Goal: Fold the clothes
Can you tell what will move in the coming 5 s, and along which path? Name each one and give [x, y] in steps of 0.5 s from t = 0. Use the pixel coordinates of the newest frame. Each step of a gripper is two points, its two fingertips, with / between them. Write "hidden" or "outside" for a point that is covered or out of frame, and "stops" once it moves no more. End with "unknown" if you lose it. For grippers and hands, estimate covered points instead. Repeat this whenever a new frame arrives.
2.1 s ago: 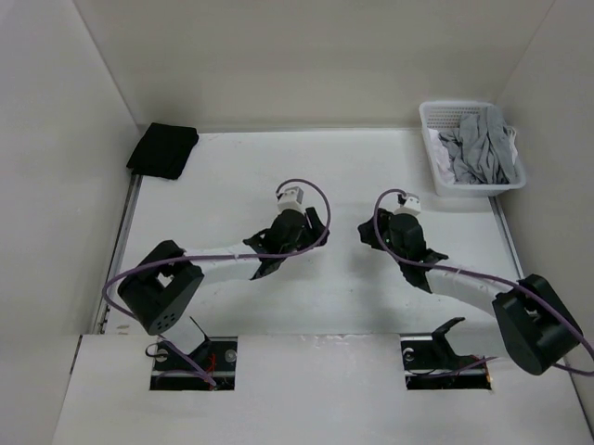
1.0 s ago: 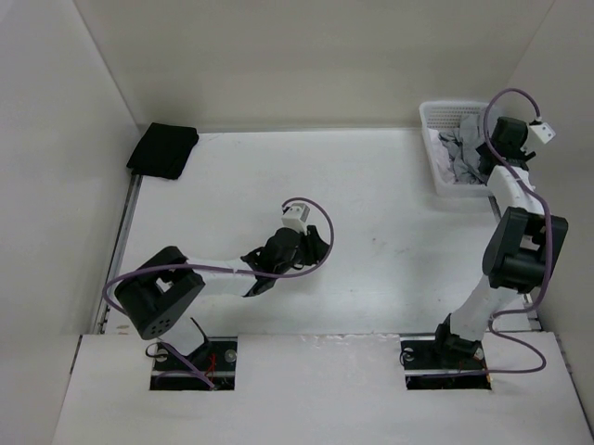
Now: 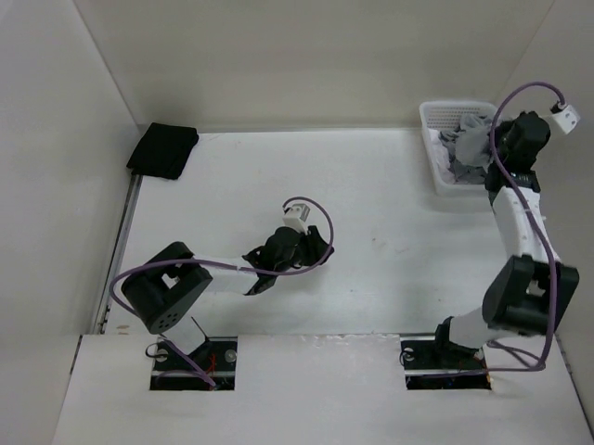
grey tank top: [479, 145] [418, 167] [366, 200] [321, 228] [321, 227] [321, 223] [303, 237] [293, 248] [303, 227] stops
robot's left gripper: [323, 247]/[333, 248] [292, 223]/[300, 222] [254, 228]/[262, 224] [285, 290]/[298, 293] [308, 315]/[311, 316] [297, 259]/[300, 259] [249, 194]/[251, 194] [224, 121]/[226, 121] [276, 108]/[286, 104] [267, 190]/[275, 188] [252, 272]/[266, 270]
robot's right gripper: [507, 120]/[507, 120] [435, 112]/[435, 112] [345, 178]/[348, 180] [358, 220]/[359, 220] [359, 246]/[369, 250] [349, 223]/[350, 224] [337, 231]/[337, 231] [332, 213]/[332, 213] [335, 195]/[343, 199] [335, 253]/[339, 252] [333, 248]/[337, 248]

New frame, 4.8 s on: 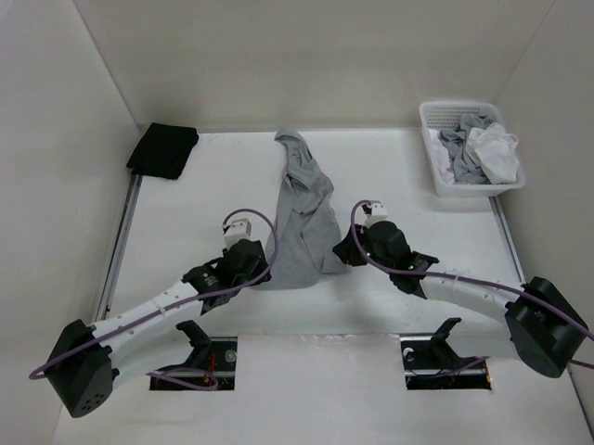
grey tank top: [303, 224] [303, 224] [303, 226] [303, 231] [295, 229] [290, 228] [288, 231] [283, 258] [284, 260] [287, 270] [293, 274]
robot's left gripper: [254, 269]/[268, 267] [246, 287]/[259, 284] [252, 275]/[254, 275] [246, 268]/[248, 267] [225, 246]/[227, 244] [231, 230]/[233, 228] [231, 224]/[232, 223] [225, 223]/[226, 222] [226, 226]/[228, 225] [222, 218]/[224, 217] [222, 221]/[224, 219]
robot's right gripper: [334, 248]/[337, 248] [326, 255]/[338, 253] [324, 262]/[324, 262] [376, 255]/[376, 255] [363, 273]/[373, 276] [326, 274]/[342, 272] [309, 284]/[309, 284] [326, 276]/[331, 277] [302, 274]/[302, 274] [302, 269]/[302, 269] [335, 252]/[335, 252]

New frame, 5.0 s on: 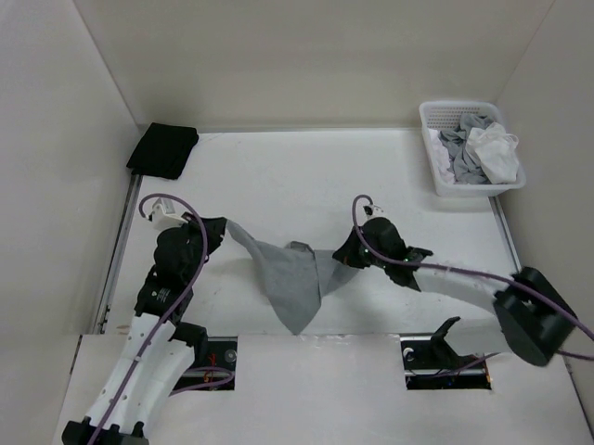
grey tank top: [293, 274] [304, 244] [309, 231] [309, 231] [306, 228] [300, 222] [283, 218] [287, 219] [292, 122] [292, 140] [289, 218]
robot's left gripper: [222, 219]/[223, 218] [226, 235]/[228, 233] [229, 240]/[231, 238] [230, 240]/[232, 239] [231, 240]/[233, 239] [222, 210]/[223, 209] [119, 147]/[119, 147] [193, 127]/[195, 125] [172, 42]/[174, 40] [201, 162]/[203, 161] [207, 258]/[209, 257]
robot's right gripper: [333, 254]/[333, 254] [323, 186]/[334, 190] [350, 260]/[357, 262] [350, 261]/[354, 262] [350, 260]/[350, 260] [363, 227]/[363, 227] [443, 141]/[443, 141] [390, 105]/[390, 105] [398, 35]/[398, 35] [378, 180]/[378, 180] [353, 309]/[353, 309]

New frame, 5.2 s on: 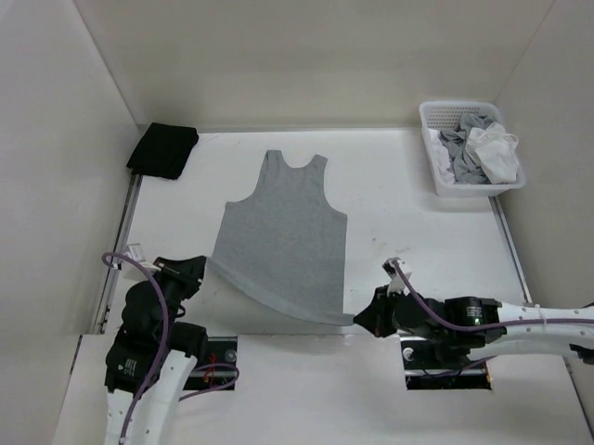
grey tank top: [286, 240] [287, 221] [292, 189] [292, 187] [292, 187] [292, 195] [291, 243] [294, 267] [304, 236] [304, 241] [305, 254]
robot's left gripper: [202, 258]/[203, 256] [222, 186]/[223, 184] [218, 160]/[226, 150] [219, 231]/[228, 221] [226, 223]/[228, 221] [225, 220]/[226, 219] [202, 206]/[204, 205] [220, 188]/[221, 186] [233, 178]/[235, 176] [231, 234]/[232, 233] [237, 268]/[238, 266]
robot's right gripper: [354, 317]/[354, 317] [360, 191]/[360, 191] [349, 156]/[361, 162] [351, 219]/[354, 221] [345, 226]/[351, 231] [351, 225]/[351, 225] [383, 240]/[383, 240] [378, 201]/[378, 201] [366, 179]/[366, 179] [371, 239]/[371, 239] [374, 275]/[374, 275]

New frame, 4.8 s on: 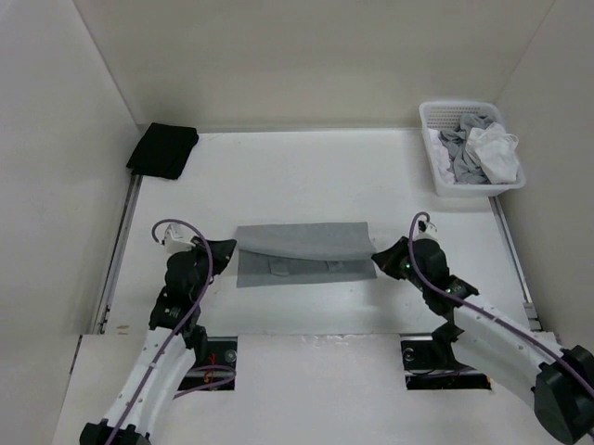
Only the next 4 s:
grey tank top: [304, 253] [307, 256] [308, 259] [308, 258] [329, 253] [314, 258] [308, 259] stops
robot's left gripper: [232, 242]/[234, 241] [231, 267]/[236, 262] [257, 256]/[263, 252] [256, 243]/[262, 240] [261, 243]/[266, 239] [253, 235]/[258, 231] [259, 237]/[265, 233] [277, 229]/[282, 226] [280, 231]/[285, 228]
robot's right gripper: [373, 255]/[373, 255] [371, 272]/[377, 276] [376, 262]/[382, 267] [373, 259]/[373, 259] [367, 222]/[367, 222] [292, 247]/[292, 247] [298, 249]/[299, 249] [292, 251]/[292, 251] [286, 290]/[286, 290]

